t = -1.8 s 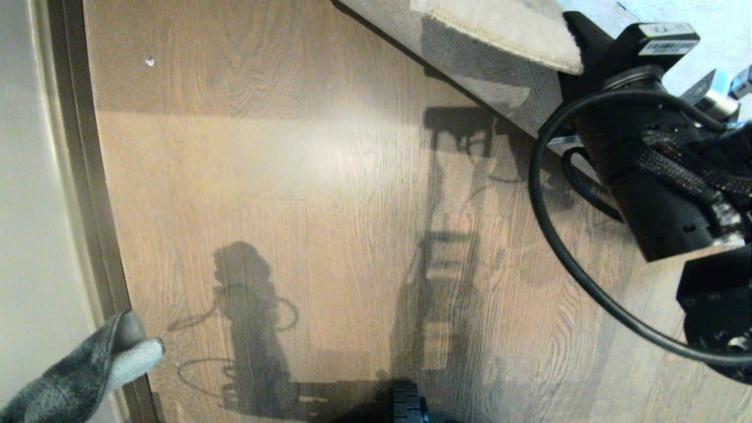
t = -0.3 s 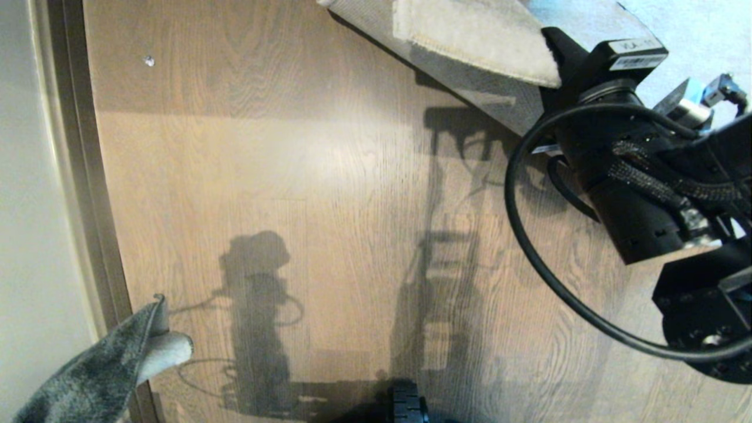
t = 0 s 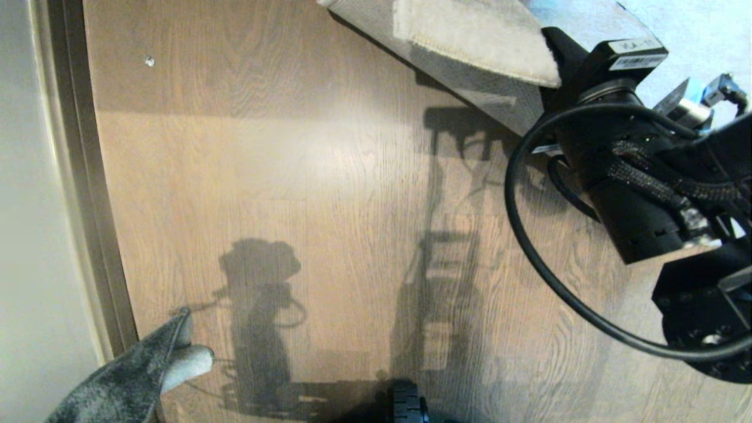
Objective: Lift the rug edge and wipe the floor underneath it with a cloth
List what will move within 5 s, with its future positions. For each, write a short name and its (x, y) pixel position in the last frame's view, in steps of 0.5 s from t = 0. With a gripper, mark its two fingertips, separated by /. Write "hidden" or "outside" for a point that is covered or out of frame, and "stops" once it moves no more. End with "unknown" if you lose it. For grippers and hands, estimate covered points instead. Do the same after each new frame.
grey and white cloth: (125, 381) (116, 378) (97, 377) (79, 355) (121, 304) (240, 249) (340, 207) (395, 202) (413, 224) (419, 234) (400, 230)
robot's left gripper: outside outside outside outside (36, 323)/(40, 325) (207, 274)/(210, 277) (350, 221)/(352, 223) (400, 217)/(402, 218) (432, 249)/(435, 250) (429, 277)/(431, 277) (395, 274)/(396, 274)
robot's right gripper: (523, 34)/(517, 45) (518, 35)/(513, 46) (516, 40)/(510, 51) (515, 39)/(510, 50) (530, 17)/(524, 28) (529, 2)/(523, 14) (526, 7)/(520, 18) (518, 13)/(513, 23) (519, 15)/(514, 24) stops

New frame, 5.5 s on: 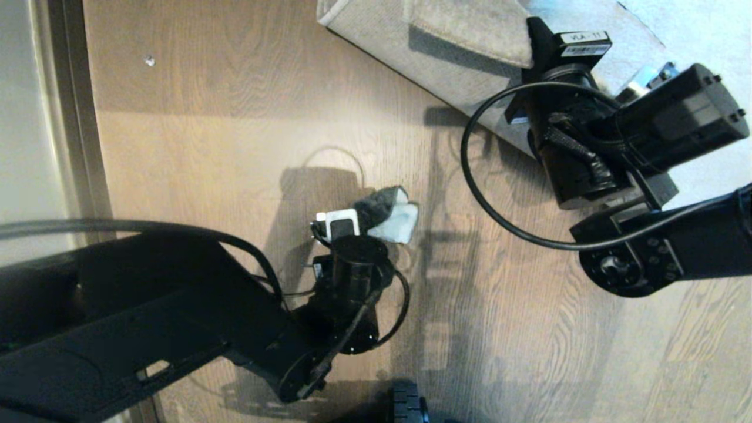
grey and white cloth: (381, 220) (350, 199) (296, 174) (302, 177) (354, 200) (389, 192) (360, 178) (339, 164) (319, 149) (324, 138) (358, 130)
robot's left gripper: (350, 243)/(352, 243) (321, 217)/(323, 216) (264, 186)/(266, 186) (257, 190)/(259, 189) (340, 220)/(342, 220) (387, 217)/(389, 216) (341, 195)/(343, 194) (257, 150)/(259, 150) (249, 148)/(251, 147) (324, 154)/(326, 153) (366, 150)/(368, 150)
robot's right gripper: (512, 24)/(508, 33) (511, 24)/(507, 33) (511, 24)/(507, 32) (508, 23)/(504, 32) (513, 17)/(508, 26) (521, 7)/(516, 17) (519, 10)/(514, 20) (518, 11)/(513, 21) (520, 8)/(515, 18) (526, 3)/(521, 13) outside/(527, 8)

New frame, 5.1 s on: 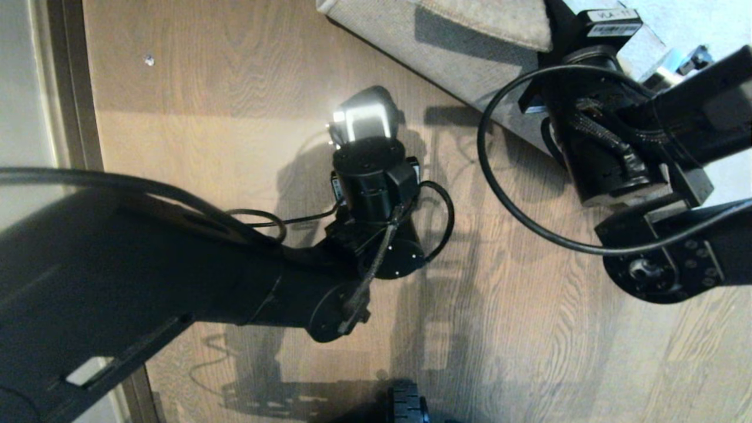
grey and white cloth: (367, 128) (317, 112) (268, 101) (294, 112) (363, 145) (379, 137) (346, 121) (293, 118) (288, 139) (347, 155) (383, 139)
robot's left gripper: (369, 154)/(371, 153) (308, 143)/(310, 143) (233, 115)/(235, 114) (281, 127)/(283, 127) (354, 165)/(356, 165) (386, 154)/(388, 153) (331, 140)/(334, 139) (240, 116)/(242, 115) (256, 149)/(259, 149) (339, 183)/(342, 183) (388, 151)/(391, 151)

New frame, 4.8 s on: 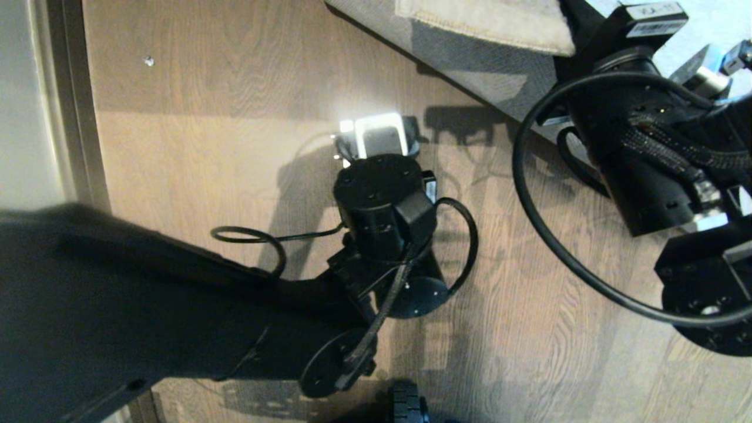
grey and white cloth: (384, 145) (382, 130) (302, 106) (242, 95) (163, 128) (96, 213) (116, 324) (159, 381) (160, 381) (154, 379) (140, 377)
light grey rug: (587, 81) (587, 81) (585, 81) (585, 81) (589, 81) (592, 80) (590, 80) (585, 83) (578, 86) (573, 88) (570, 89)
robot's left gripper: (378, 165)/(381, 164) (362, 148)/(364, 147) (274, 124)/(276, 124) (216, 105)/(218, 105) (116, 130)/(119, 130) (39, 236)/(44, 235) (57, 370)/(61, 371) outside outside outside outside
robot's right gripper: outside/(530, 8) outside/(528, 11) (527, 3)/(521, 14) outside/(515, 10) outside/(528, 5) outside/(542, 5) outside/(537, 12) (531, 26)/(524, 38) (525, 42)/(518, 53) (507, 57)/(502, 68) (506, 59)/(502, 69)

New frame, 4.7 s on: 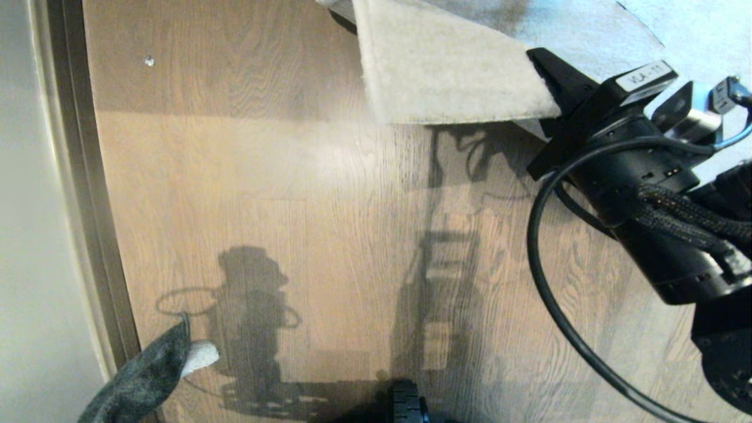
grey and white cloth: (148, 377) (125, 376) (99, 372) (93, 370) stops
light grey rug: (571, 88) (569, 90) (567, 91) (565, 93) (560, 97) (547, 105) (535, 117) stops
robot's right gripper: (507, 55)/(502, 66) (506, 63)/(501, 73) (498, 73)/(494, 82) (499, 74)/(495, 83) (487, 95)/(484, 104) (457, 117)/(452, 154) (404, 174)/(413, 213) (378, 217)/(398, 251) (380, 232)/(405, 263) (404, 234)/(421, 254) (449, 275)/(449, 276)

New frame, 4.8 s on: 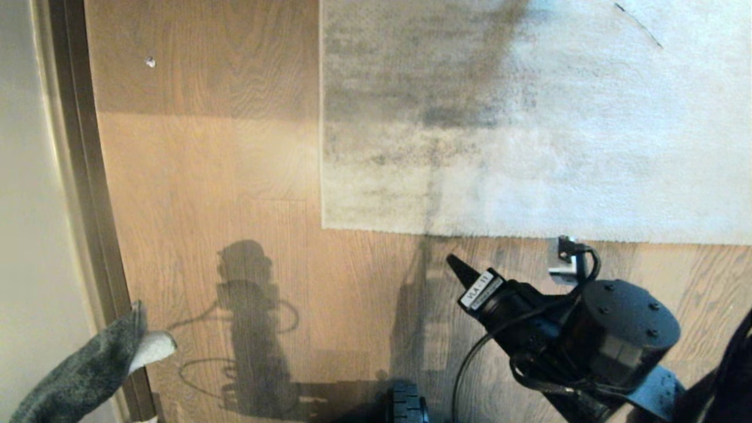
robot's right gripper: (434, 257)/(436, 259) (468, 278)/(469, 278) (463, 232)/(464, 233) (442, 217)/(443, 217) (426, 220)/(427, 221) (437, 217)/(438, 218) (487, 222)/(488, 223) (600, 247)/(601, 248) outside outside outside

